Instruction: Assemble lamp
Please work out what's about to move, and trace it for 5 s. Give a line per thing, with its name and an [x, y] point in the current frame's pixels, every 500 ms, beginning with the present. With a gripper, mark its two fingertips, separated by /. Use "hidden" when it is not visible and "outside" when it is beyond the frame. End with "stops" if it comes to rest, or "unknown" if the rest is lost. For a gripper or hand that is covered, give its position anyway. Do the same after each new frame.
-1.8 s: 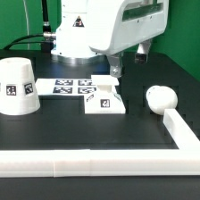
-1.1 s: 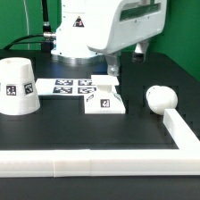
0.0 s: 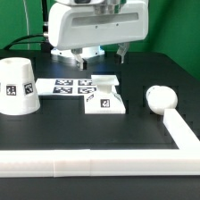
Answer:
white lamp base: [105, 97] [105, 97] [105, 97] [105, 97] [105, 97] [106, 99] [114, 108] [137, 127] [152, 137] [155, 137] [157, 137]
gripper: [88, 68]/[116, 63] [85, 69]/[118, 66] [87, 72]/[121, 71] [87, 82]/[121, 80] [91, 86]/[118, 84] [92, 85]/[117, 84] [97, 93]/[124, 92] [119, 113]/[150, 110] [140, 128]/[174, 124] [142, 127]/[178, 124] [136, 125]/[181, 120]

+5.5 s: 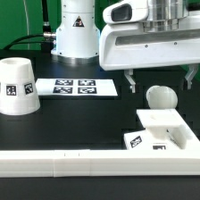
white lamp bulb: [162, 100] [162, 100] [162, 100] [162, 100] [162, 100] [162, 100] [162, 100] [162, 100] [161, 98] [160, 86] [159, 74]
gripper: [139, 92]/[180, 89] [140, 93]/[180, 90] [154, 94]/[192, 92] [149, 95]/[185, 93] [148, 94]/[183, 93] [146, 97]/[180, 96] [143, 101]/[175, 100] [146, 100]/[172, 100] [146, 100]/[172, 100] [144, 83]/[172, 82] [145, 80]/[173, 78]

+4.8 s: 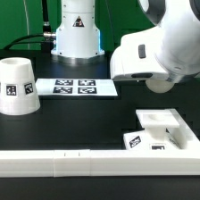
white lamp bulb: [159, 78] [158, 67] [161, 58] [164, 49] [164, 42] [152, 39] [151, 44] [156, 58] [162, 64] [163, 72] [162, 80]
gripper: [145, 79]/[173, 77] [142, 69]/[172, 66] [144, 61]/[176, 58] [146, 44]/[180, 39] [149, 41]/[184, 37] [131, 35]/[167, 31] [131, 40]/[167, 37] [136, 52]/[172, 48] [143, 58]/[180, 54] [143, 71]/[179, 67] [142, 78]/[177, 74]

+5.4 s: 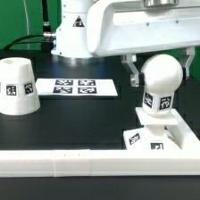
white lamp base: [155, 136] [155, 136] [155, 136] [155, 136] [155, 136] [156, 135] [157, 134] [158, 133] [158, 132] [158, 134] [157, 137]
white lamp bulb: [161, 87] [160, 87] [159, 87] [159, 86] [159, 86] [160, 86] [162, 85] [165, 84] [165, 84] [164, 86] [163, 88]
gripper: [142, 84]/[176, 79] [140, 84]/[179, 79] [141, 61]/[183, 56] [141, 57]/[184, 52] [144, 67]/[184, 60] [144, 75]/[182, 69] [145, 75]/[181, 69] [148, 75]/[179, 70] [146, 71]/[186, 69] [149, 71]/[184, 74] [148, 72]/[187, 75]

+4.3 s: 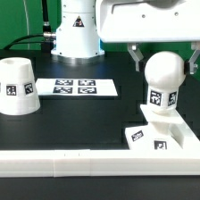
gripper: [147, 70]/[185, 71] [151, 72]/[184, 75] [145, 69]/[191, 72] [143, 72]/[191, 69] [144, 74]/[185, 69] [159, 74]/[184, 68] [165, 76]/[175, 67] [171, 80]/[162, 69] [174, 83]/[154, 70] [168, 81]/[155, 70] [156, 80]/[165, 69]

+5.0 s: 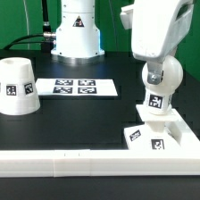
white lamp base: [156, 132] [156, 132] [156, 132] [157, 135] stops
gripper: [156, 80]/[165, 69] [150, 79]/[171, 71] [144, 77]/[177, 73] [141, 75]/[180, 78] [144, 74]/[178, 80] [141, 73]/[185, 79] [141, 75]/[189, 76] [143, 78]/[186, 74] [148, 80]/[178, 72] [154, 84]/[165, 73] [164, 88]/[160, 76]

